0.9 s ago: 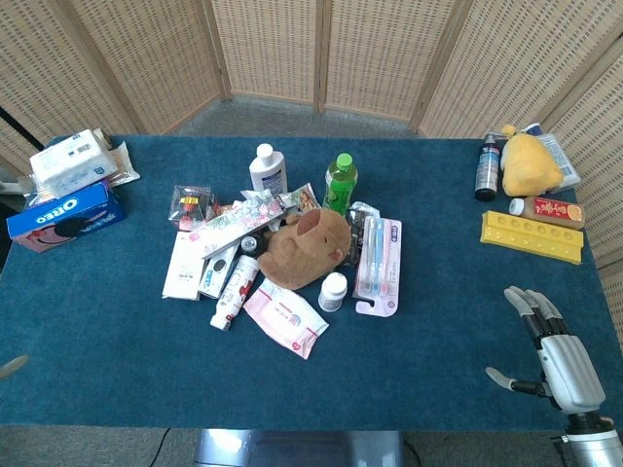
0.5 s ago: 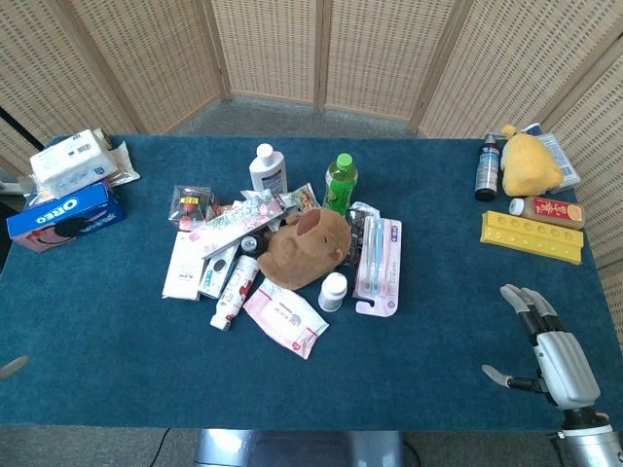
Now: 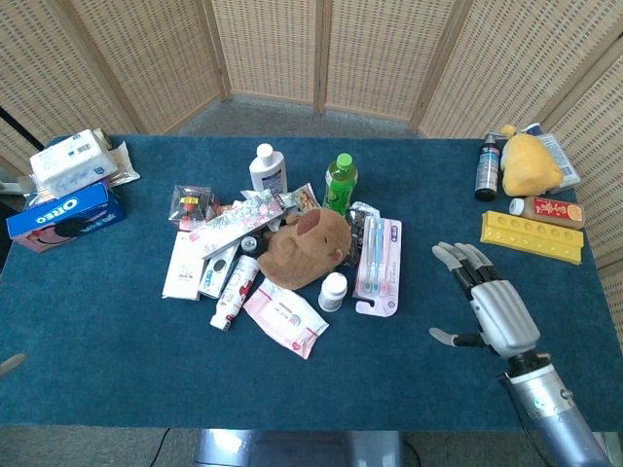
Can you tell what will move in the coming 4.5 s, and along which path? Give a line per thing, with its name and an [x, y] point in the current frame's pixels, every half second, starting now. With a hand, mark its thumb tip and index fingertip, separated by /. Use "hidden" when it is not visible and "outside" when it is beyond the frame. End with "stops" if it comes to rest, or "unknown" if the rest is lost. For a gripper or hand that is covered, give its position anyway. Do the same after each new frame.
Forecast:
slim white bottle: [333, 292] [333, 292] [333, 292] [331, 287] [329, 285] [331, 290] [333, 294] [332, 301] [343, 326] [361, 353]
right robot hand: [430, 330]/[433, 248] [377, 287]/[371, 211] [337, 268]/[325, 196] [328, 255]/[313, 199] [324, 253]/[306, 203] [322, 259]/[297, 196] [323, 268]/[292, 206] [321, 274]/[296, 226] [317, 272]/[299, 233] [315, 265]/[297, 223]

